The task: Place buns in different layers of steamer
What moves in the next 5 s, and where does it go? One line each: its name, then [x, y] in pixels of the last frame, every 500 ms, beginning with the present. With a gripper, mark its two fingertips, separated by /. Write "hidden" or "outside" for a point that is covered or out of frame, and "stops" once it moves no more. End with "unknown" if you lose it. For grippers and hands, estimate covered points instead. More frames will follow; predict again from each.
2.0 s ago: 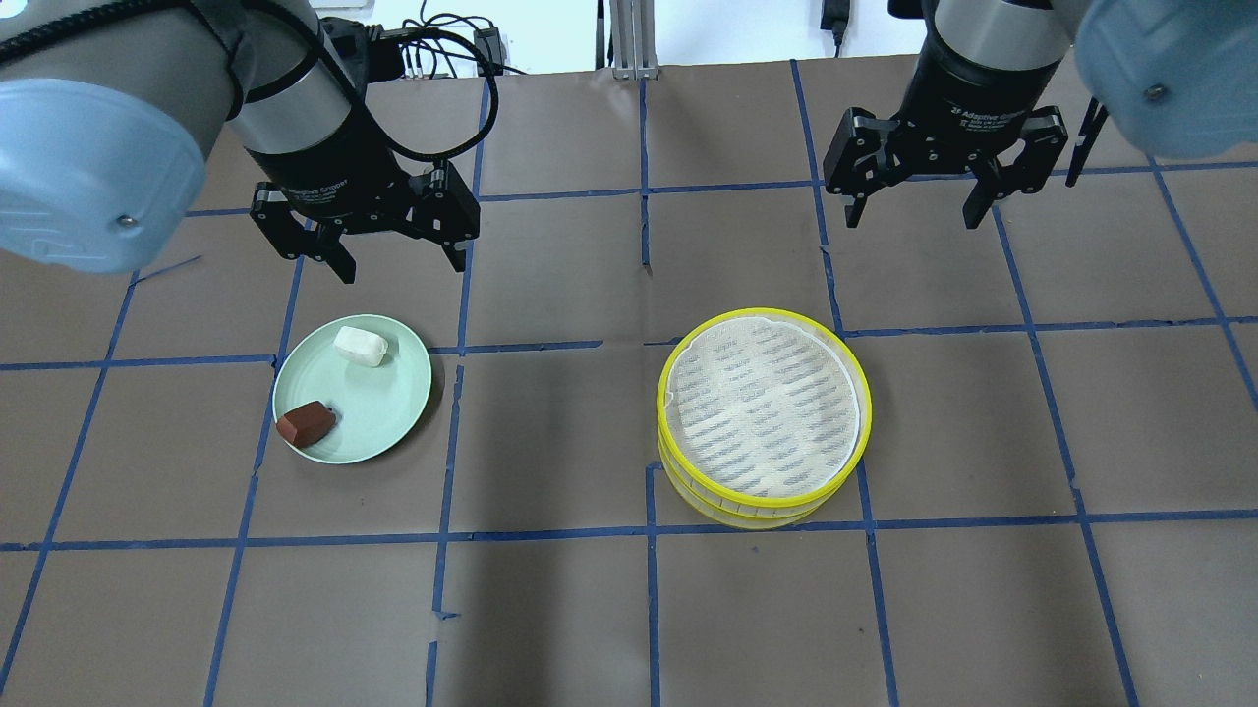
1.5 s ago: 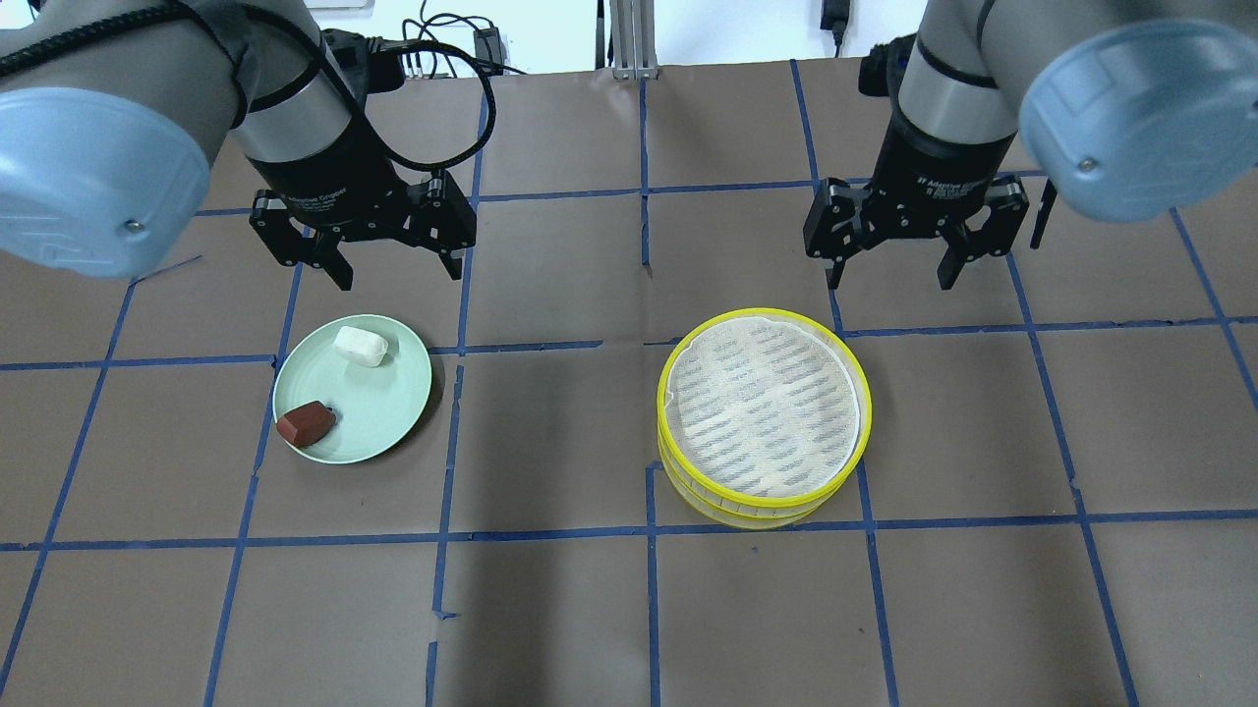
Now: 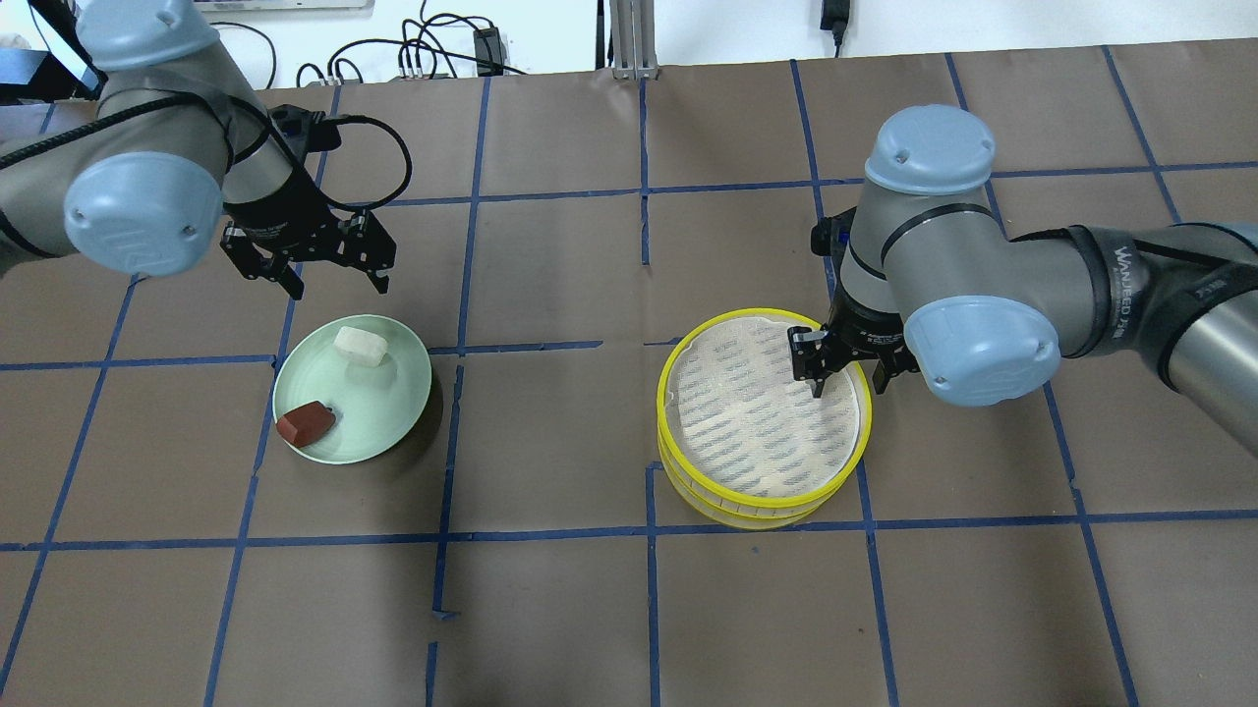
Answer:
white bun: [360, 346] [360, 346] [360, 346] [360, 346] [360, 346] [360, 345] [372, 338] [443, 321] [671, 392] [739, 454] [729, 477]
yellow-rimmed steamer layer: [763, 410] [759, 410] [770, 409] [788, 387] [828, 343] [901, 330] [926, 336] [957, 346] [963, 346] [961, 346] [925, 347]
robot's left gripper: [305, 294]/[382, 288] [302, 298]/[378, 294] [305, 291]/[379, 288] [315, 295]/[387, 291] [333, 338]/[398, 334] [328, 353]/[388, 350] [346, 337]/[363, 336] [442, 326]/[455, 326] [681, 399]/[696, 398] [729, 427]/[767, 426] [618, 367]/[697, 358]
robot's right gripper: [814, 384]/[878, 380] [849, 387]/[865, 386] [865, 386]/[873, 384] [878, 368]/[886, 367] [937, 310]/[945, 309] [1011, 296]/[1020, 294] [1036, 299]/[1045, 297] [1073, 308]/[1082, 306] [1078, 310]/[1087, 308] [1076, 310]/[1085, 309] [1058, 315]/[1067, 314]

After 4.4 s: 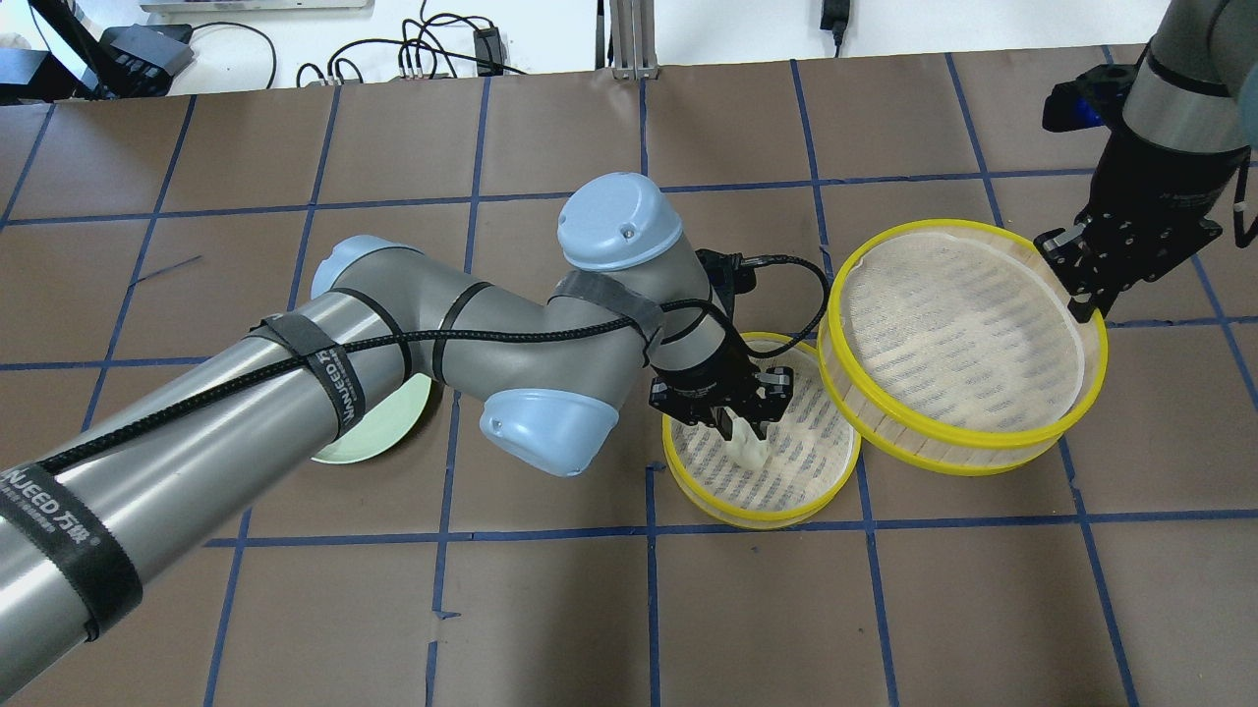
white bun: [743, 444] [729, 477] [729, 477] [729, 477] [729, 477] [729, 477] hidden hidden hidden hidden hidden
brown bun: hidden [305, 422] [305, 422] [305, 422] [305, 422] [305, 422] [307, 413] [317, 402] [325, 398] [328, 385] [346, 352]
yellow-rimmed steamer layer: [963, 346] [946, 347] [870, 346] [801, 357] [769, 375] [764, 383] [768, 391] [770, 402] stops
robot's left gripper: [734, 430]/[759, 429] [665, 386]/[739, 379] [473, 328]/[550, 320] [322, 347]/[392, 350] [285, 397]/[345, 406] [280, 422]/[334, 433] [296, 418]/[313, 421] [315, 404]/[324, 405] [320, 400]/[329, 402] [321, 389]/[330, 390] [334, 357]/[343, 359]
robot's right gripper: [1077, 310]/[1086, 308] [1068, 312]/[1077, 311] [999, 327]/[1008, 326] [908, 350]/[916, 350] [869, 376]/[876, 377] [866, 378]/[874, 379] [867, 386]/[875, 386] [872, 396]/[880, 396] stops

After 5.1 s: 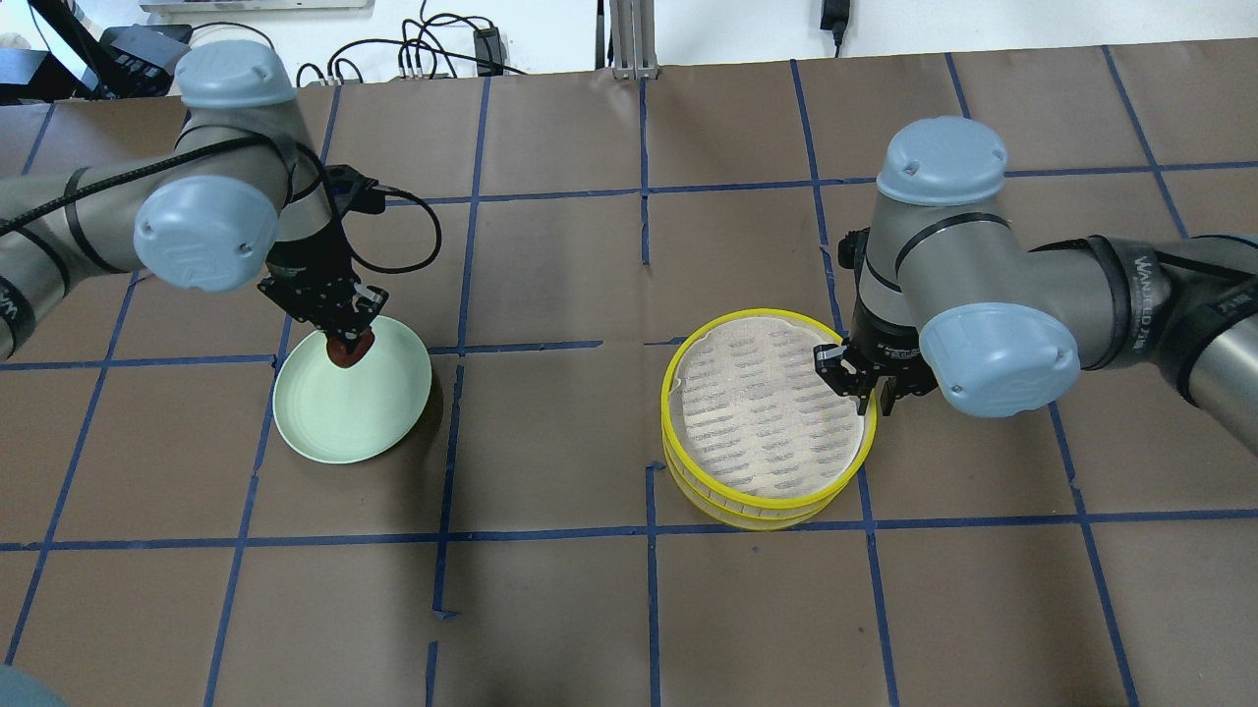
brown bun: [350, 346] [517, 334] [693, 364] [745, 409] [769, 432] stops
robot's left gripper: [346, 347]/[356, 349] [520, 332]/[531, 332] [687, 363]/[699, 362] [716, 388]/[757, 382] [606, 334]/[696, 325] [407, 245]/[507, 241] [283, 249]/[383, 255] [272, 257]/[372, 263] [267, 256]/[366, 259] [280, 256]/[378, 256] [280, 255]/[378, 255]
robot's right gripper: [864, 401]/[879, 401] [851, 335]/[933, 334] [921, 280]/[1017, 280] [943, 260]/[1046, 258] [939, 245]/[1046, 241] [920, 238]/[1027, 230] [905, 240]/[1014, 230] stops

